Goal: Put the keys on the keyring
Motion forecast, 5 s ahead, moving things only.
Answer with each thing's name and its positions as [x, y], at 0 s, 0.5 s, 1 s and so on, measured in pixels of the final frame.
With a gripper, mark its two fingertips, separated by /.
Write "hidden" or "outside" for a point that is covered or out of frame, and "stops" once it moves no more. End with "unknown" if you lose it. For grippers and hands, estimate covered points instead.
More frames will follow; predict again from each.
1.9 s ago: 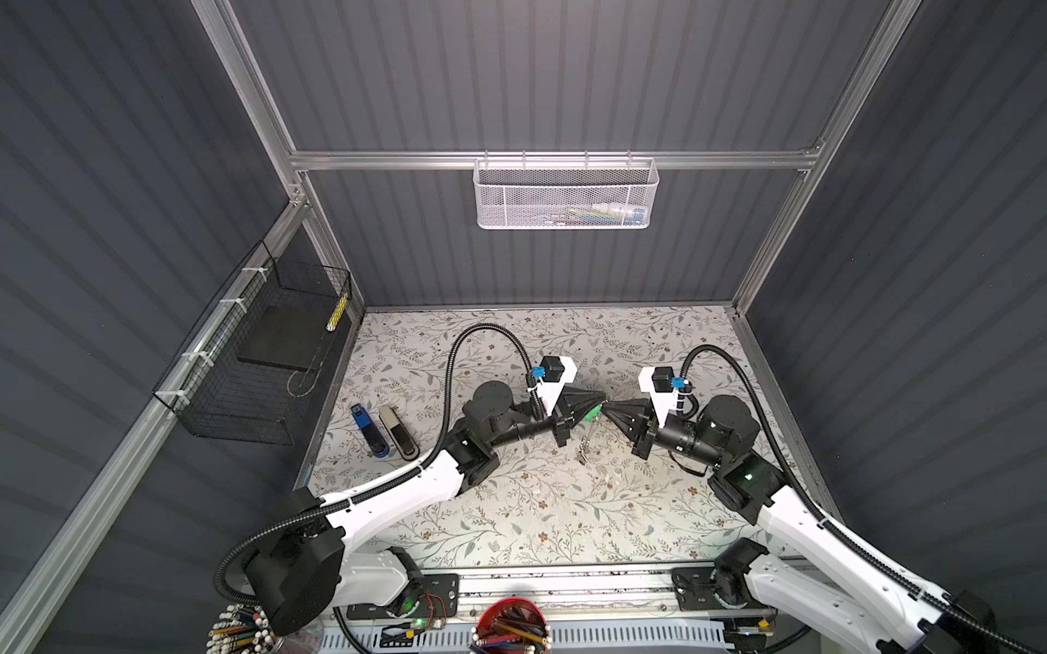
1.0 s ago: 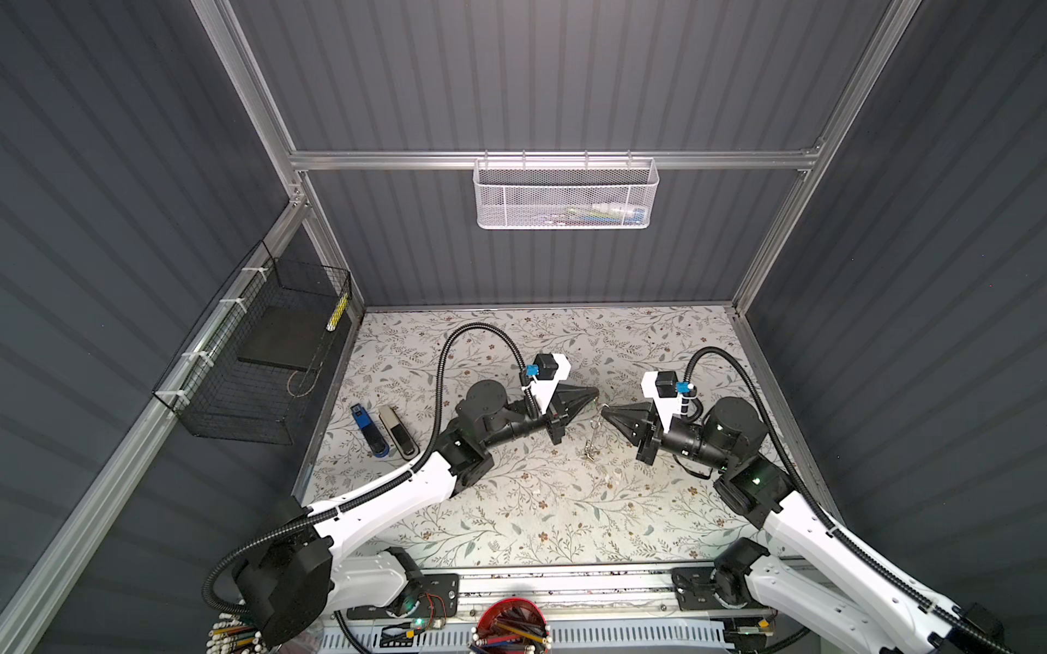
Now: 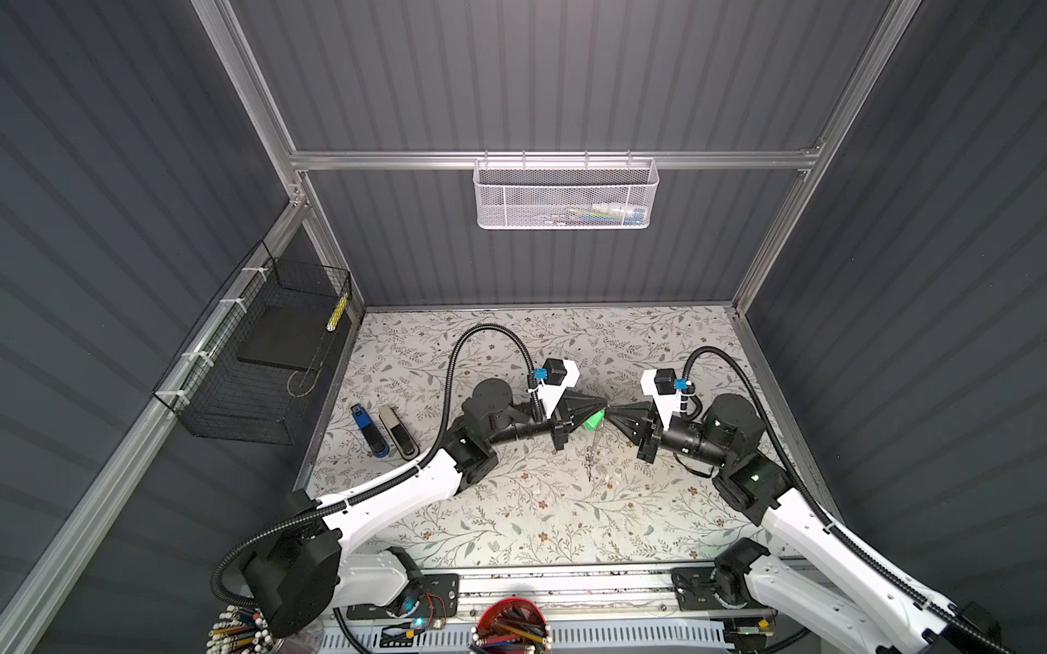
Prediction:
key with green tag: [594, 419] [594, 415] [595, 411] [595, 407] [600, 402] [602, 401] [603, 402] [605, 402] [599, 394] [590, 393] [572, 412]
key with black tag: [591, 466] [590, 464] [589, 462] [586, 461] [586, 458] [583, 458] [587, 456] [587, 454] [593, 451] stops
robot's left gripper: [606, 402]/[606, 402] [603, 398]/[603, 398] [602, 392]/[603, 393] [600, 389]/[601, 389] [603, 383]/[604, 383] [605, 383]/[605, 383] [607, 384]/[608, 384] [611, 384]/[612, 384] [610, 382]/[610, 383] [593, 377]/[593, 377] [567, 395]/[568, 395]

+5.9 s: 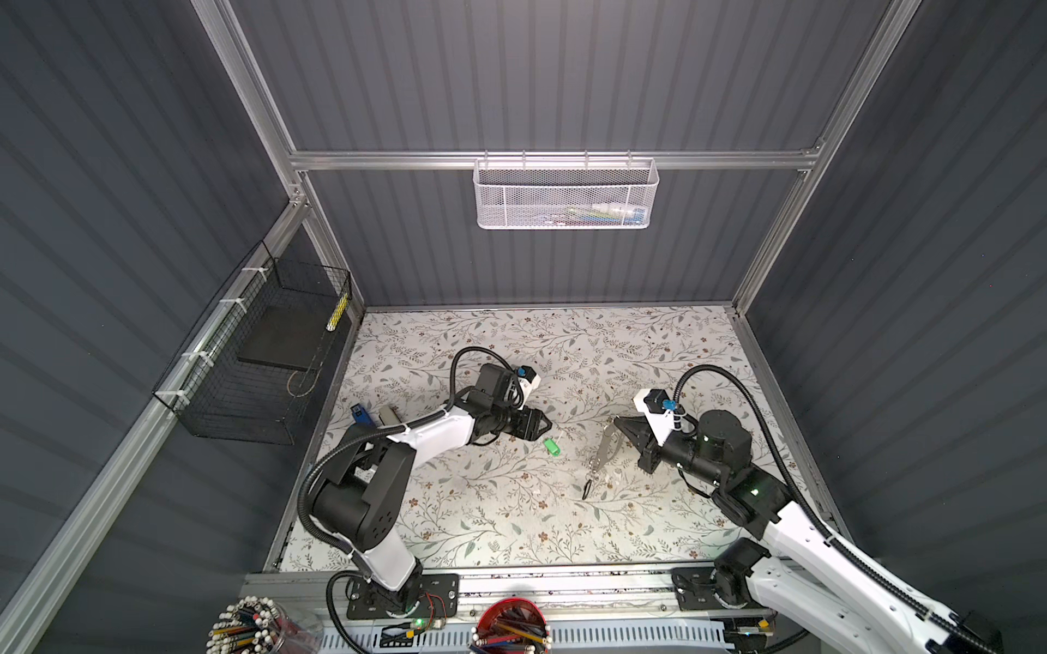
key with black tag: [587, 487] [602, 468] [607, 468] [598, 479] [600, 473] stops
robot's left gripper: [533, 420]/[551, 427] [536, 416]/[544, 428] [549, 423]/[554, 434] [554, 422]/[560, 433] [541, 433]/[549, 445] [538, 429]/[545, 438] [541, 432]/[548, 441] stops

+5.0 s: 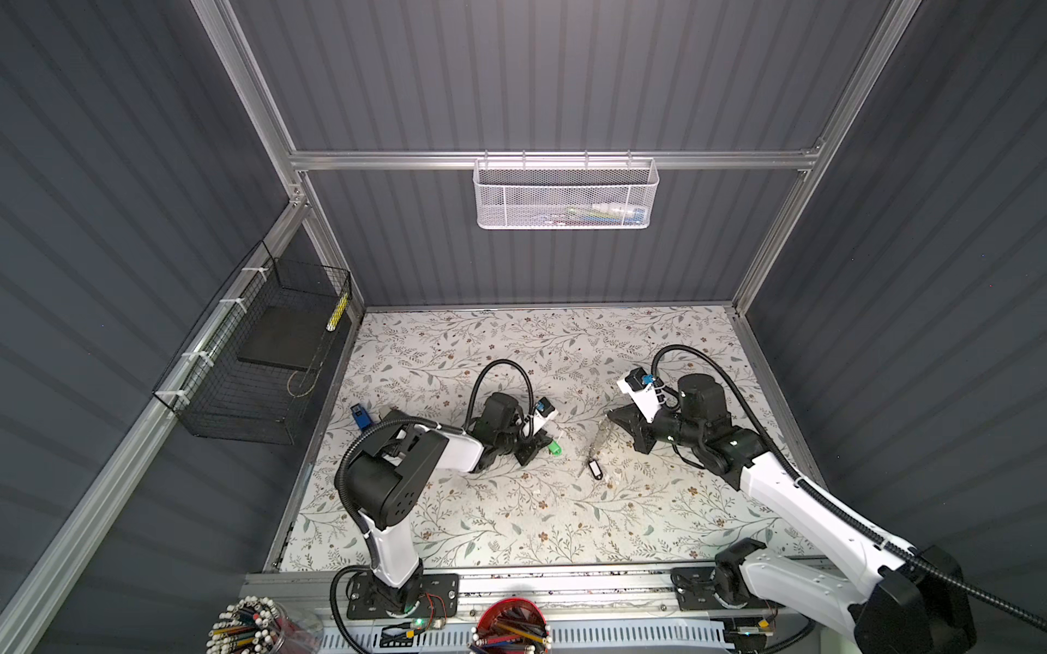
key with green tag: [555, 446] [553, 445] [555, 423] [583, 438] [592, 435] [596, 432] [597, 430] [597, 424] stops
robot's left gripper: [546, 435]/[551, 442] [549, 438]/[549, 438] [560, 416]/[560, 416] [586, 429]/[586, 429] [594, 425]/[594, 425] [601, 424]/[601, 425] [598, 418]/[598, 419] [598, 413]/[599, 413] stops

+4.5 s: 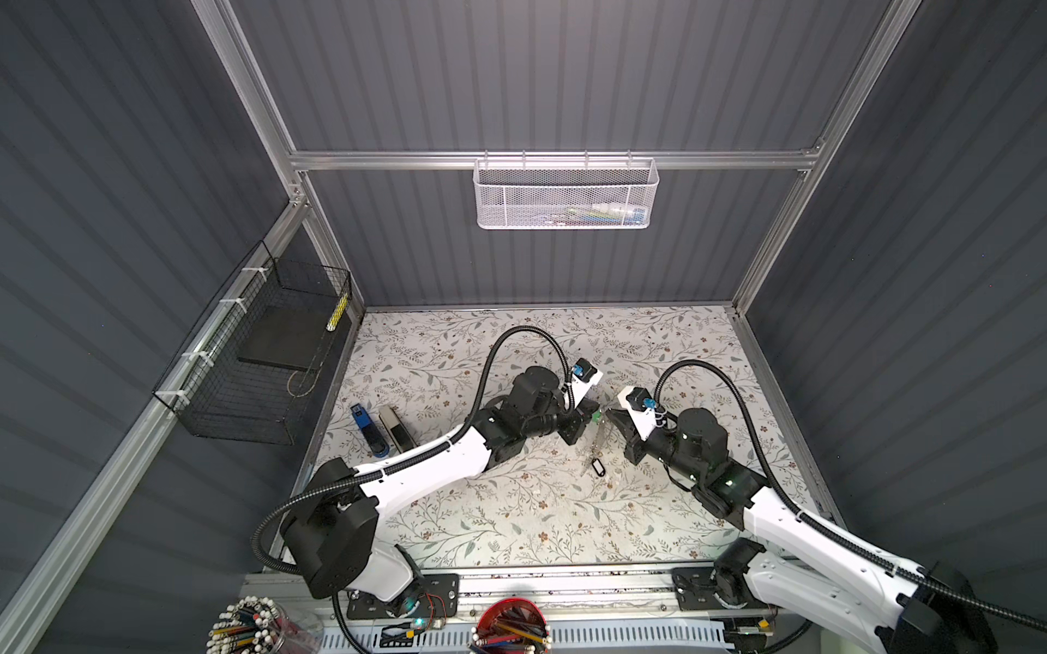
key with black tag: [597, 468] [592, 461] [587, 456] [591, 469] [598, 467] [598, 465] [594, 464] [594, 459] [610, 450] [628, 446] hidden
robot's left gripper: [595, 404]/[596, 404] [596, 407]/[596, 407] [582, 398]/[590, 405] [577, 383]/[584, 403] [594, 382]/[598, 394] [599, 393]/[603, 403] [599, 405]/[603, 410] [600, 411]/[600, 411] [600, 410]/[600, 410] [599, 409]/[599, 410] [576, 410]/[582, 426]

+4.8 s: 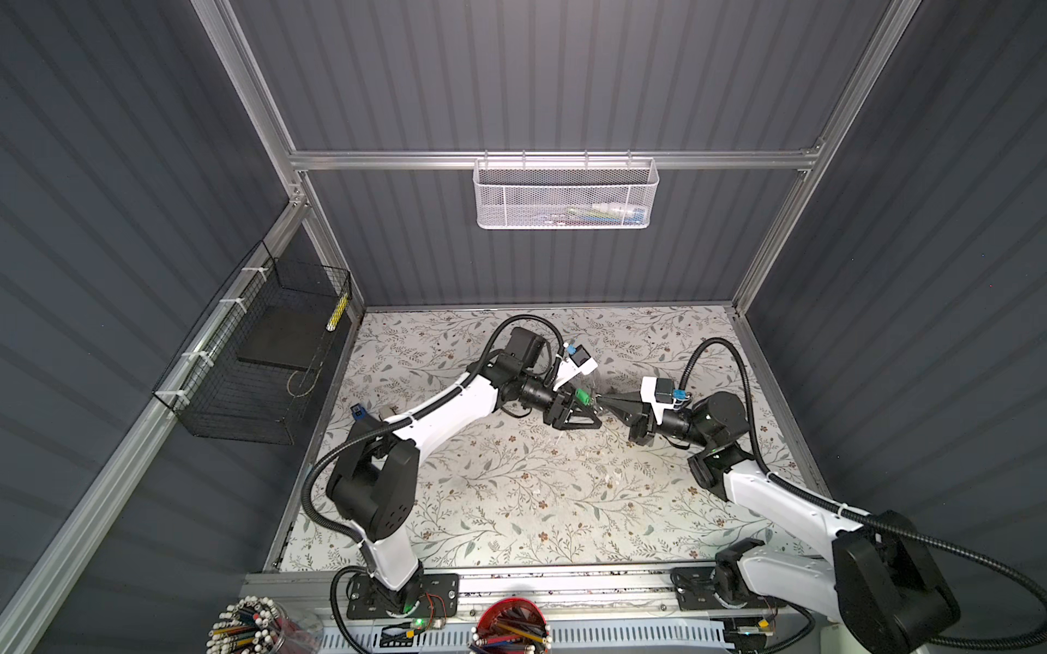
key with green tag: [584, 397] [588, 405] [590, 412] [590, 412] [591, 410] [594, 411] [598, 416] [600, 417] [599, 416] [599, 415] [591, 412]
metal keyring holder: [609, 412] [599, 426] [591, 438] [595, 437] [594, 426] [595, 420] [599, 431] [601, 434] [596, 431] stops
key with black tag: hidden hidden [583, 488] [594, 486] [591, 456] [587, 440] [593, 464] [601, 470] [589, 464] [580, 459] [587, 451]
robot's left gripper: [595, 413]/[599, 424] [560, 400]/[567, 424] [577, 379]/[581, 397] [593, 388]/[595, 406] [597, 400]/[597, 400] [605, 397]/[605, 398] [600, 406]/[600, 406] [601, 410]/[601, 410] [601, 409]/[601, 409] [601, 400]/[601, 417] [577, 389]/[582, 409]
robot's right gripper: [597, 399]/[597, 399] [600, 400]/[600, 400] [599, 402]/[599, 402] [599, 401]/[599, 401] [598, 400]/[598, 400] [607, 395]/[610, 382] [607, 408]/[609, 401] [604, 409]/[605, 406] [604, 407]/[604, 407] [604, 406]/[604, 406] [604, 398]/[604, 398]

